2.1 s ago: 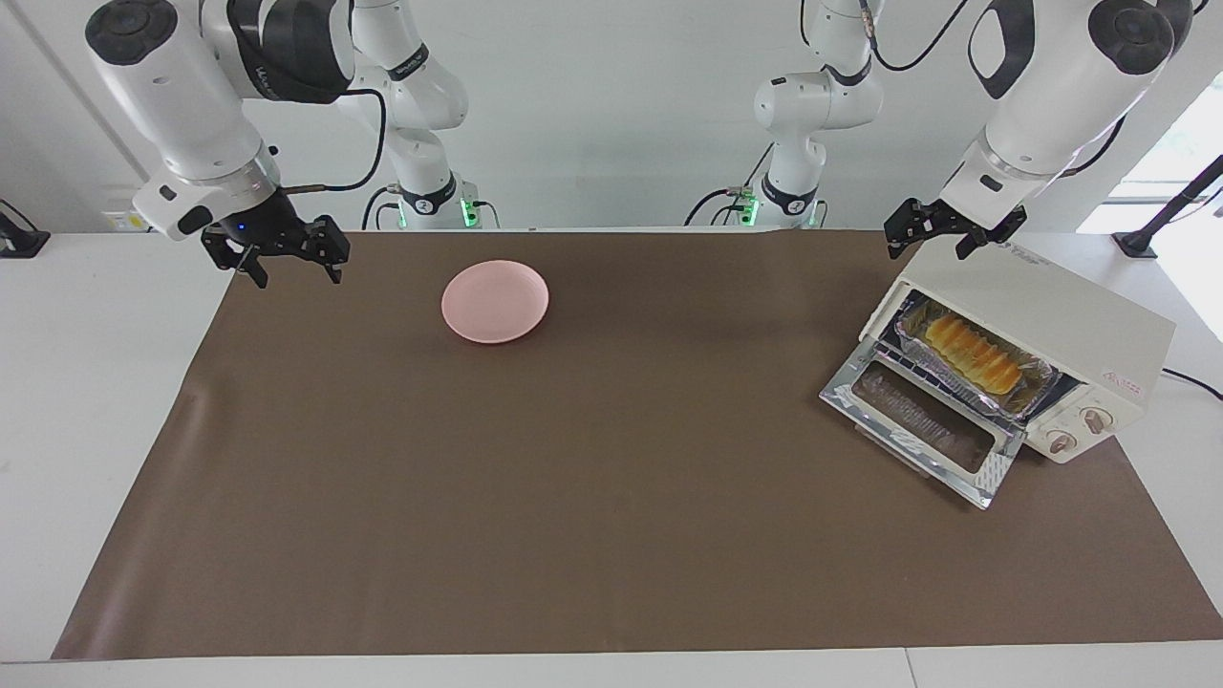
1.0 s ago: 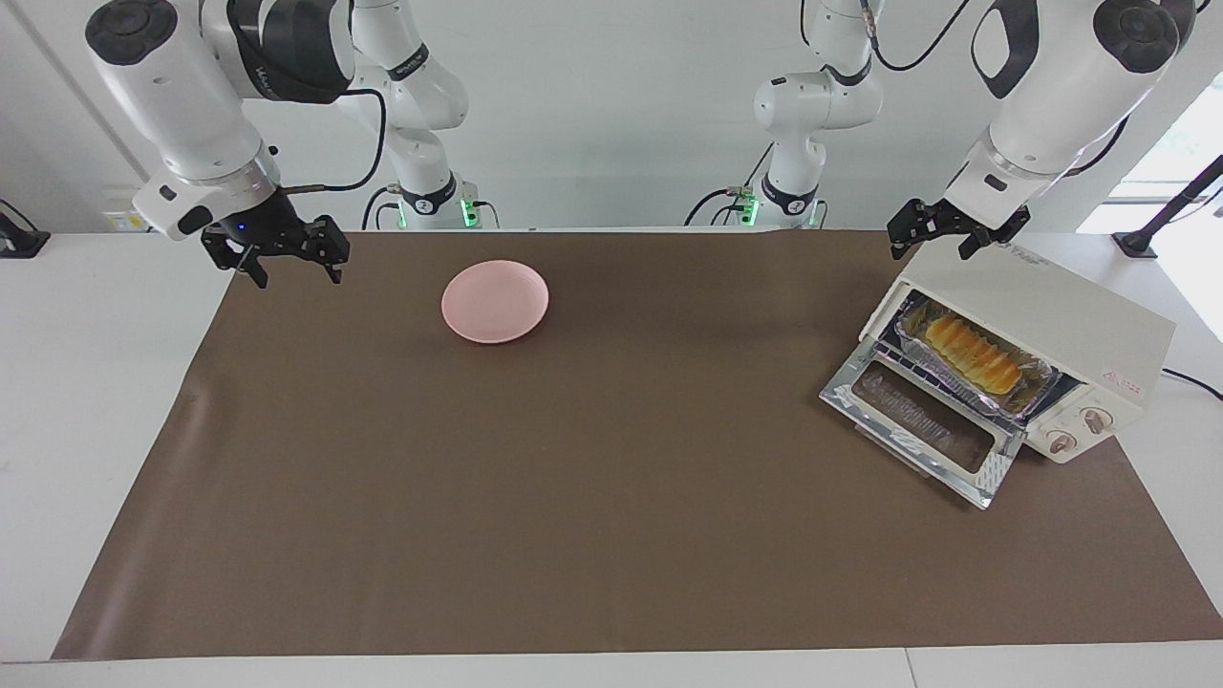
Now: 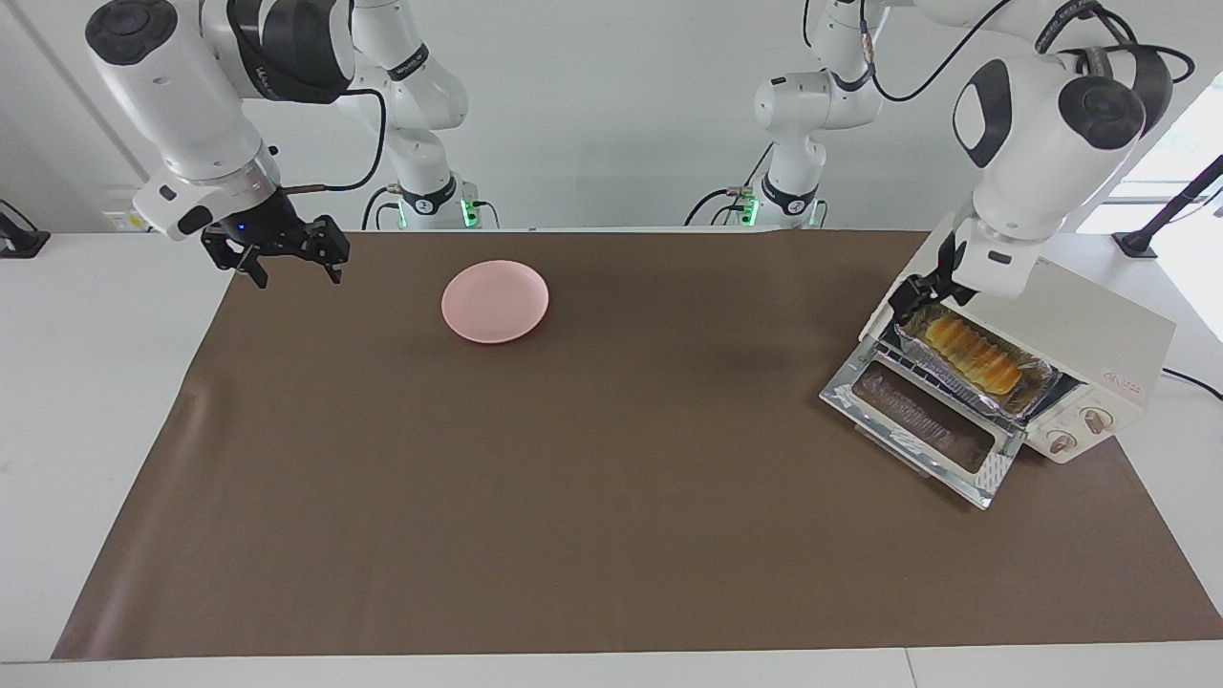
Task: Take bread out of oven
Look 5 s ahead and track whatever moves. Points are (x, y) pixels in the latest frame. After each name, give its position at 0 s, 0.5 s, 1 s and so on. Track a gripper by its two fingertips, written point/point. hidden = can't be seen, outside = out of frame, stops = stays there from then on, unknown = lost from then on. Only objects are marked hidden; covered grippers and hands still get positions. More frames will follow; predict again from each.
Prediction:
foil tray: (975, 359) (975, 359) (975, 359) (975, 359) (975, 359) (975, 359) (970, 364) (948, 391) (859, 429) (735, 430) (678, 417)
yellow ridged bread loaf: (973, 355) (973, 355) (973, 355) (973, 355) (973, 355) (973, 355) (970, 361) (950, 388) (859, 428) (735, 431) (682, 421)
robot's left gripper: (904, 323)/(958, 303) (913, 414)/(959, 379) (921, 421)/(960, 383) (924, 416)/(963, 379) (925, 413)/(963, 376) (915, 411)/(953, 375) (908, 410)/(937, 384) (929, 407)/(930, 407) (820, 453)/(820, 452) (668, 424)/(669, 424) (616, 412)/(617, 412)

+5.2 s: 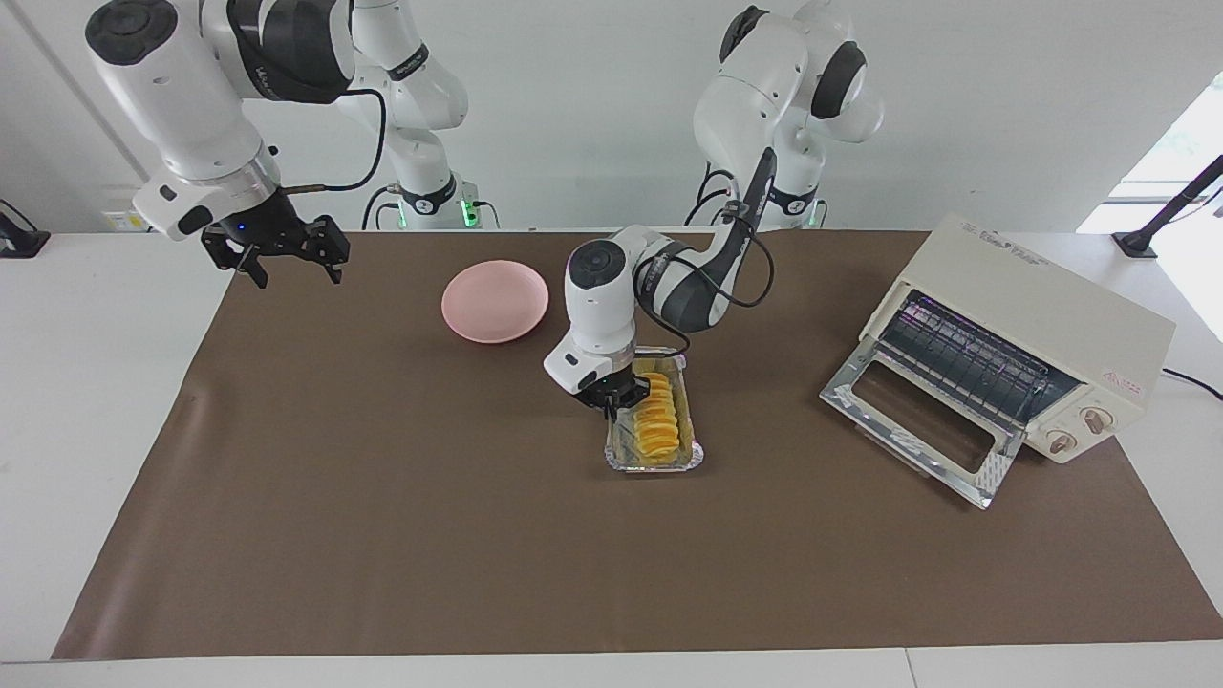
foil tray: (650, 411) (650, 411) (650, 411) (650, 411) (650, 411) (650, 411) (650, 412) (625, 424) (531, 440) (479, 433) (480, 417)
yellow ridged bread loaf: (655, 417) (655, 417) (655, 417) (655, 417) (655, 417) (655, 417) (657, 418) (633, 430) (542, 448) (493, 440) (495, 422)
robot's left gripper: (609, 417)/(612, 417) (596, 417)/(646, 416) (734, 391)/(794, 380) (890, 309)/(952, 302) (910, 248)/(970, 245) stops
robot's right gripper: (266, 282)/(335, 278) (267, 279)/(336, 276) (352, 297)/(419, 286) (508, 354)/(569, 345) (578, 403)/(636, 403) (580, 412)/(632, 419) (587, 405)/(616, 409) (610, 407)/(611, 407) (456, 440)/(457, 440) (446, 422)/(447, 422) (449, 411)/(449, 411)

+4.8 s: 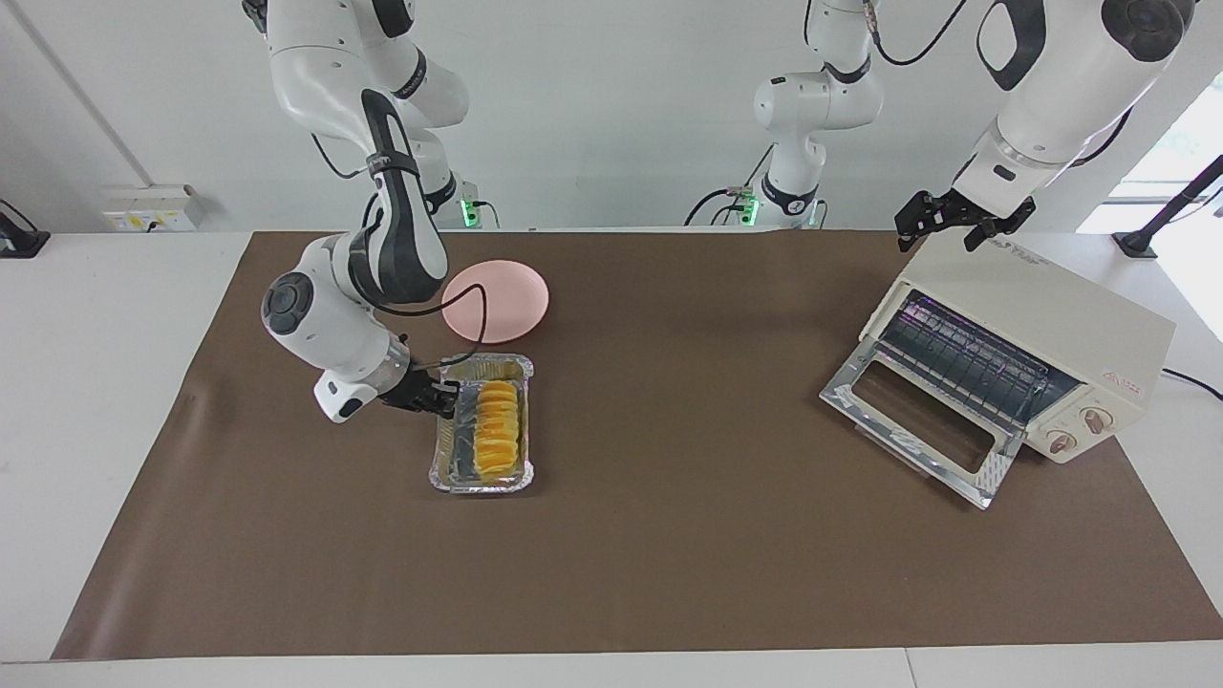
yellow ridged bread loaf: (497, 428) (495, 421) (495, 420) (495, 420) (496, 420) (499, 420) (490, 407) (463, 351) (477, 296) (495, 291) (503, 299)
robot's left gripper: (908, 247)/(969, 246) (909, 247)/(970, 245) (910, 247)/(970, 245) (910, 247)/(970, 245) (910, 247)/(970, 245) (944, 246)/(1002, 241) (949, 246)/(1007, 240) (948, 246)/(1006, 240) (954, 250)/(1013, 243) (937, 254)/(1001, 252) (939, 257)/(1003, 255)
robot's right gripper: (449, 414)/(450, 414) (444, 409)/(452, 409) (420, 401)/(470, 398) (456, 423)/(510, 421) (464, 437)/(514, 437) (479, 433)/(514, 434) (484, 427)/(494, 427) (458, 361)/(464, 361) (477, 298)/(483, 298) (492, 303)/(497, 303) (500, 307)/(508, 308)

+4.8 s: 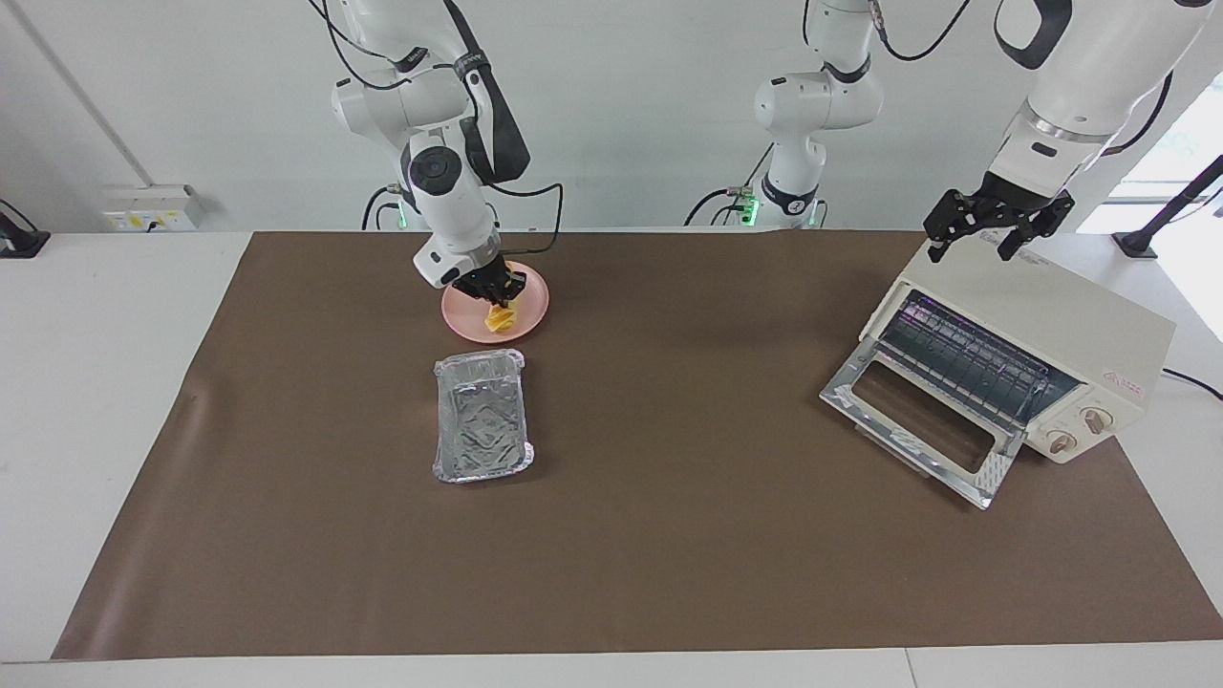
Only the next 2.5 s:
robot's right gripper: (498, 307)/(503, 307) (493, 307)/(515, 308) (464, 291)/(515, 291) (369, 277)/(432, 270) (306, 281)/(376, 273) (300, 277)/(368, 270)

